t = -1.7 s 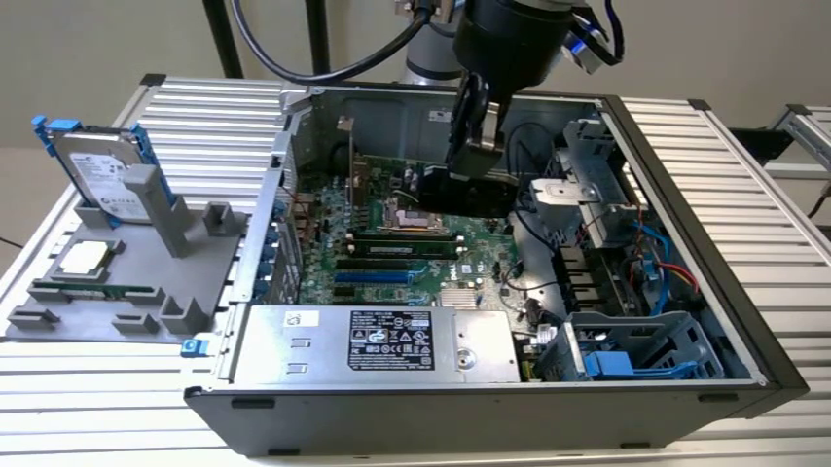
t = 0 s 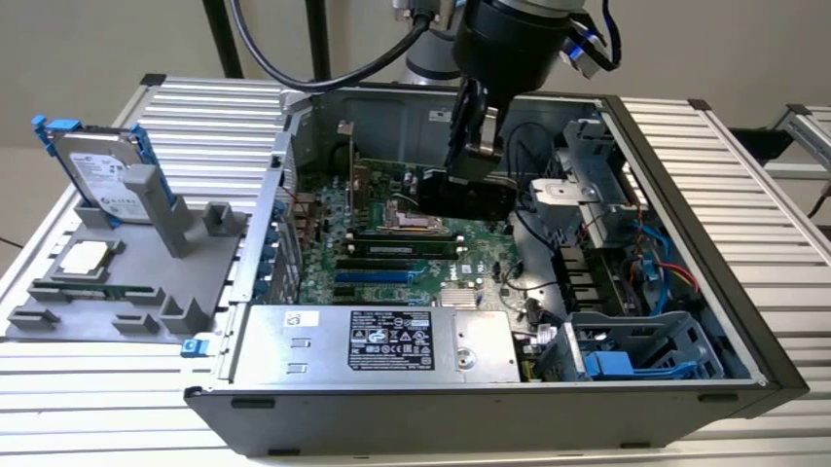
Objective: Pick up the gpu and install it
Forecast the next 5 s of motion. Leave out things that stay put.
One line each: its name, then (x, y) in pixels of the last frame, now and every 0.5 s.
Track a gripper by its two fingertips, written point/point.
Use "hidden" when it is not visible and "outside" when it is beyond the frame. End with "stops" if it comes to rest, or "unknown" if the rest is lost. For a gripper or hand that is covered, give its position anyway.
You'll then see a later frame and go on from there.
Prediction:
graphics card: (434, 188) (433, 189) (432, 190) (432, 192) (432, 193) (432, 193) (432, 194) (432, 196) (431, 197) (430, 201) (430, 206)
gripper: (450, 189)/(450, 189) (450, 190)/(450, 190) (450, 191)/(450, 191) (449, 193)/(449, 193) (449, 193)/(449, 193) (449, 193)/(449, 193) (449, 193)/(449, 193) (449, 195)/(449, 195) (449, 197)/(449, 197) (448, 202)/(448, 202) (447, 207)/(447, 207)

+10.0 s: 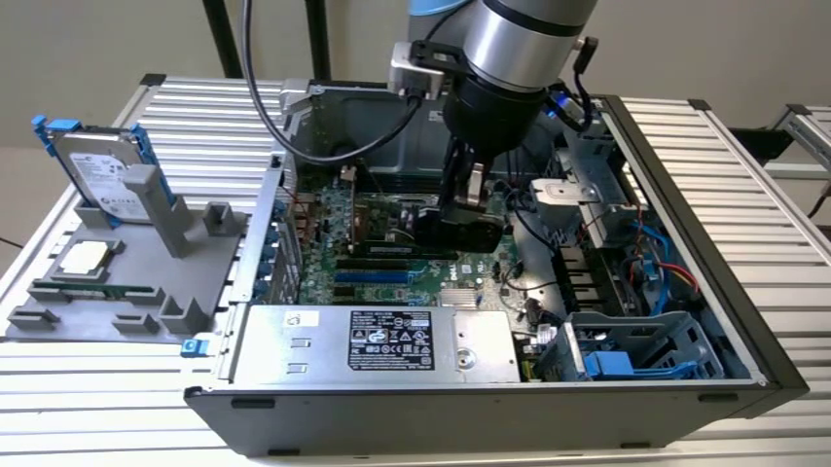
graphics card: (426, 224) (426, 226) (426, 227) (426, 228) (425, 229) (425, 230) (423, 232) (420, 234) (416, 235) stops
gripper: (443, 225)/(443, 225) (443, 227)/(443, 227) (443, 228)/(443, 228) (442, 229)/(442, 229) (442, 230)/(442, 230) (442, 230)/(442, 230) (440, 232)/(440, 232) (437, 234)/(437, 234) (432, 235)/(432, 235) stops

